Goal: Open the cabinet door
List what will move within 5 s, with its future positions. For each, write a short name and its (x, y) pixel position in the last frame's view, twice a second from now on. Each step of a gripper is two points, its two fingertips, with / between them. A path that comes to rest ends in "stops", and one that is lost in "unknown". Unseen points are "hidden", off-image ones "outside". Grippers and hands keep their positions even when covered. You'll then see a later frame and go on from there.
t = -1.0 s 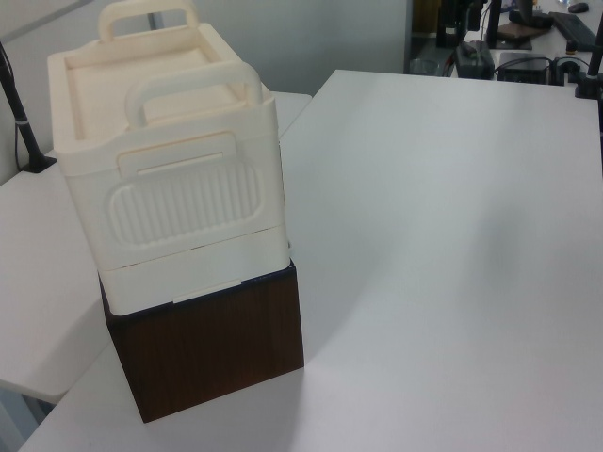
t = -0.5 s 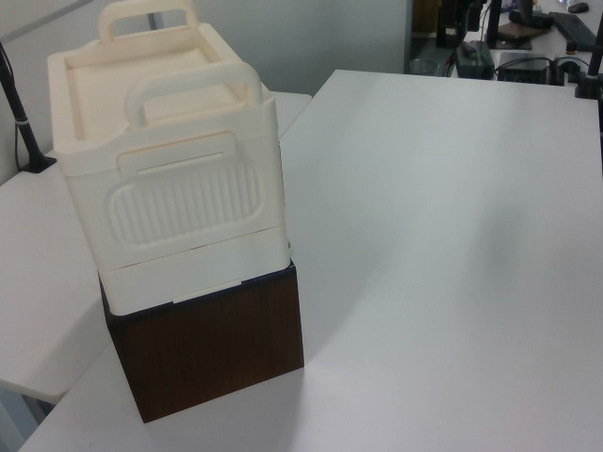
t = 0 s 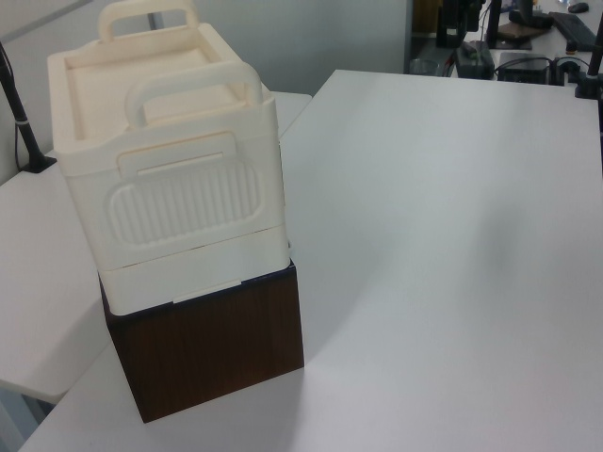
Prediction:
gripper: (474, 31)/(456, 47) (468, 39)/(454, 55) (418, 71)/(414, 84) (369, 91)/(377, 105) (327, 110)/(341, 129) (312, 124)/(330, 145) (302, 151)/(317, 171) (276, 162)/(287, 183) (276, 167)/(285, 182) (277, 168)/(282, 179) (277, 169)/(280, 175)

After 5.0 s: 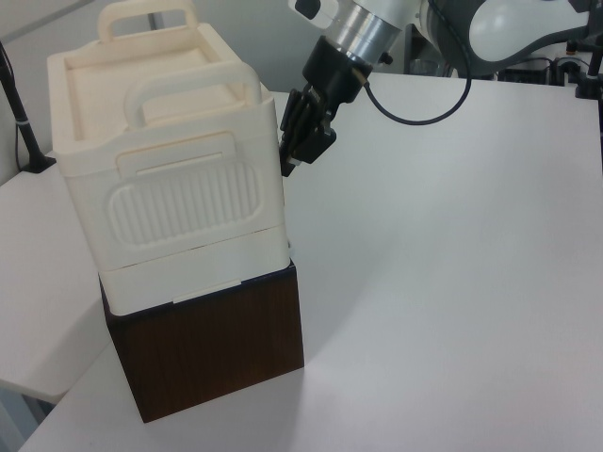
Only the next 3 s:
cream cabinet door: hidden (258, 144) (275, 140) (290, 129) (299, 121) (302, 116) (303, 113)
gripper: (277, 169)/(280, 175) (281, 169)/(283, 174) (321, 158)/(324, 163) (385, 129)/(400, 143) (445, 53)/(460, 63) (485, 20)/(487, 33) (504, 28)/(494, 47)

